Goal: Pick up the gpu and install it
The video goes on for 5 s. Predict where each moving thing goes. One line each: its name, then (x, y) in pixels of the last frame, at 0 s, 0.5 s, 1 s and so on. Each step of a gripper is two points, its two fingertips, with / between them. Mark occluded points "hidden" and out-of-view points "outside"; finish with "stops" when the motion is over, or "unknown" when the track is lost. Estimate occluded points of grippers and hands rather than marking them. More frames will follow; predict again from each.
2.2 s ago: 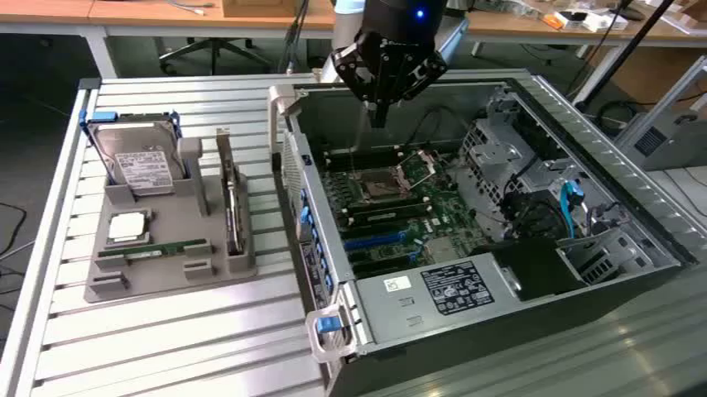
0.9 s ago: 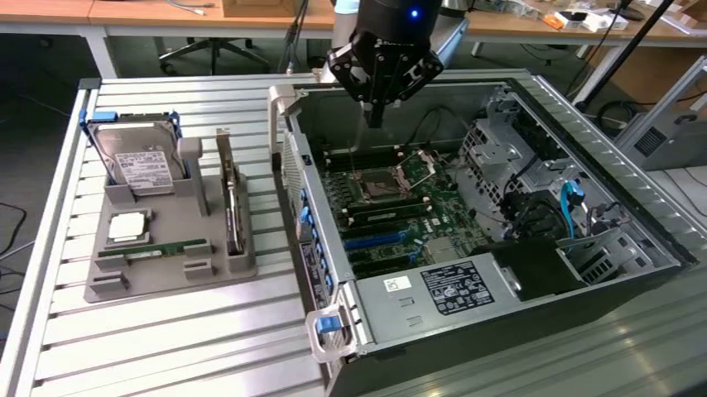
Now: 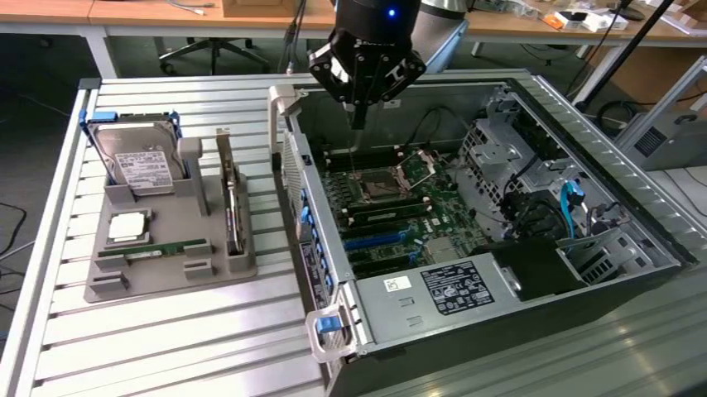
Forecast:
black robot gripper: (355, 127)/(361, 127) (354, 127)/(360, 127) (353, 127)/(359, 127) (351, 127)/(358, 127) (350, 127)/(357, 127) (348, 128)/(354, 128) (345, 128)/(351, 128) (341, 129)/(348, 129) (338, 129)/(344, 129) (334, 129)/(341, 129) (331, 130)/(337, 130)

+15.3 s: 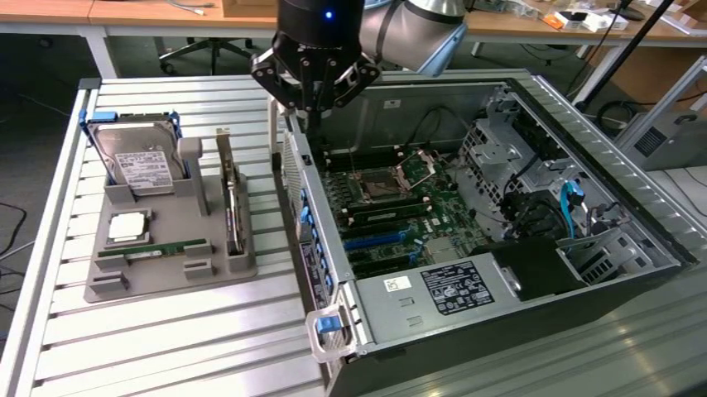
black robot gripper: (309, 135)/(316, 135) (308, 135)/(315, 135) (307, 135)/(314, 135) (306, 135)/(313, 135) (305, 135)/(311, 135) (303, 135)/(310, 135) (301, 136)/(308, 136) (299, 136)/(306, 136) (297, 137)/(304, 137) stops

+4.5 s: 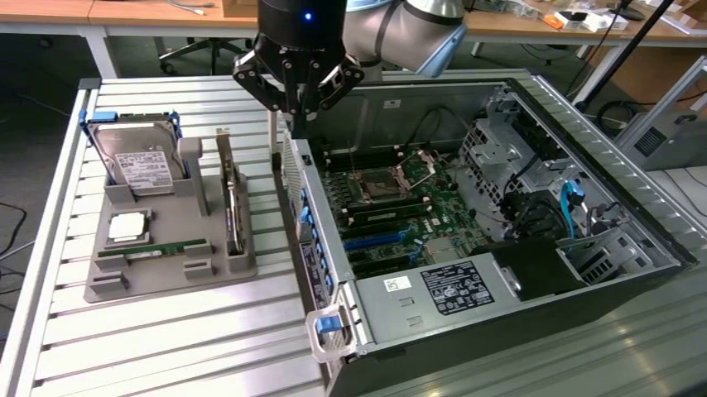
black robot gripper: (295, 137)/(302, 137) (293, 137)/(300, 137) (291, 137)/(298, 137) (289, 138)/(296, 138) (287, 138)/(295, 138) (286, 138)/(293, 138) (284, 139)/(292, 139) stops

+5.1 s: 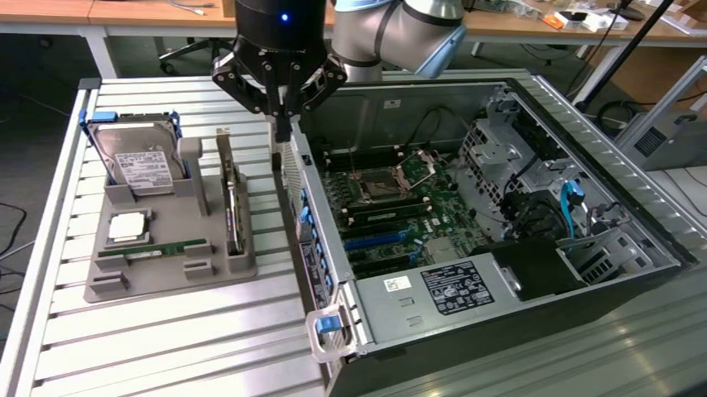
black robot gripper: (279, 140)/(287, 140) (278, 140)/(285, 140) (276, 140)/(284, 140) (274, 141)/(282, 141) (273, 141)/(280, 141) (271, 142)/(279, 142) (270, 142)/(277, 142) (268, 142)/(276, 142) stops

